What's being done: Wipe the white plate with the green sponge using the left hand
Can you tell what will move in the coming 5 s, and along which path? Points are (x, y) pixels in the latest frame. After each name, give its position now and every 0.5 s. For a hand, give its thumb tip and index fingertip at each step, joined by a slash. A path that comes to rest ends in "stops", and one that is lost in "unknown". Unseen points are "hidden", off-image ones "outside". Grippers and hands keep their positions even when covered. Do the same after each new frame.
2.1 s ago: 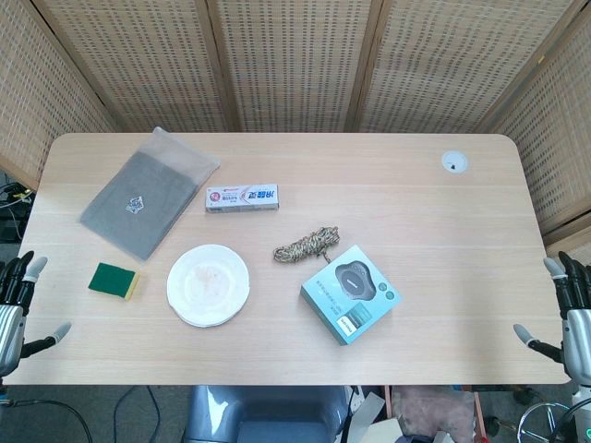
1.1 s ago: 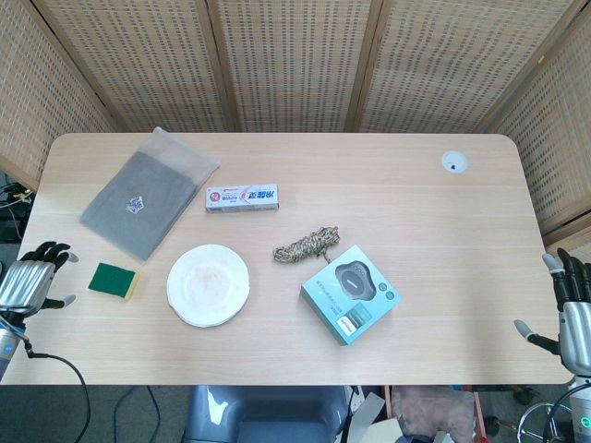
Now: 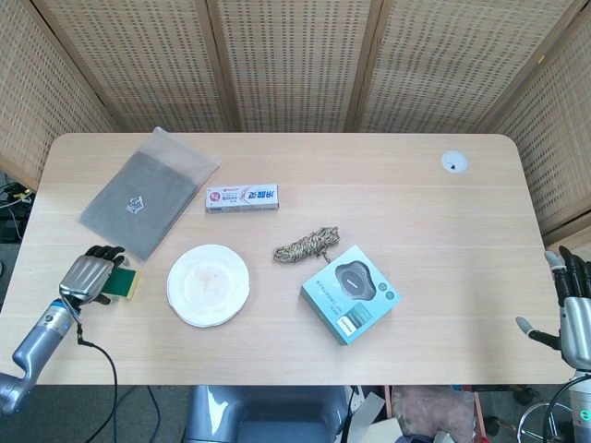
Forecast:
green and yellow sponge: (114, 281) (114, 282) (123, 279) (164, 275) (209, 278) (215, 283) (213, 280) (206, 277) (206, 276) (201, 270) (197, 270)
left robot hand: (115, 300)/(127, 262) (115, 301)/(126, 267) (126, 296)/(134, 264) (165, 291)/(175, 259) (209, 293)/(222, 263) (215, 299)/(228, 268) (213, 296)/(225, 266) (205, 293)/(217, 263) (206, 292)/(218, 262) (200, 285)/(213, 256) (195, 285)/(209, 257)

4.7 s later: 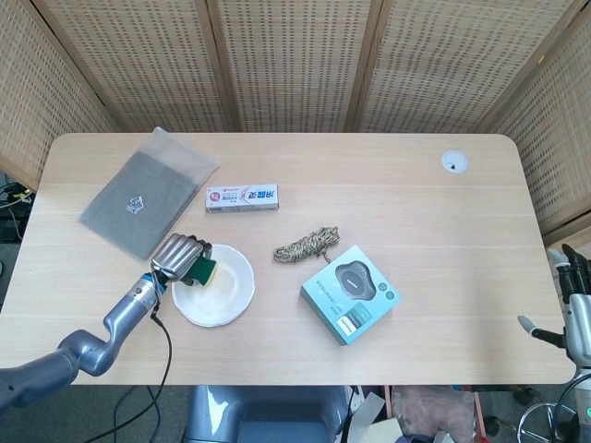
green and yellow sponge: (198, 268) (197, 272) (211, 268) (209, 274) (213, 277) (222, 278) (222, 278) (227, 278) (231, 281) (230, 271) (167, 262)
white plate: (213, 285) (212, 283) (221, 287) (221, 286) (228, 287) stops
left robot hand: (196, 282)/(209, 254) (195, 287)/(210, 258) (210, 284)/(223, 254) (211, 289)/(220, 259) (216, 291)/(225, 261) (225, 292)/(234, 263) (226, 292)/(234, 262) (231, 292)/(238, 262) (235, 296)/(242, 266) (234, 287)/(242, 256) (171, 279)/(180, 246)

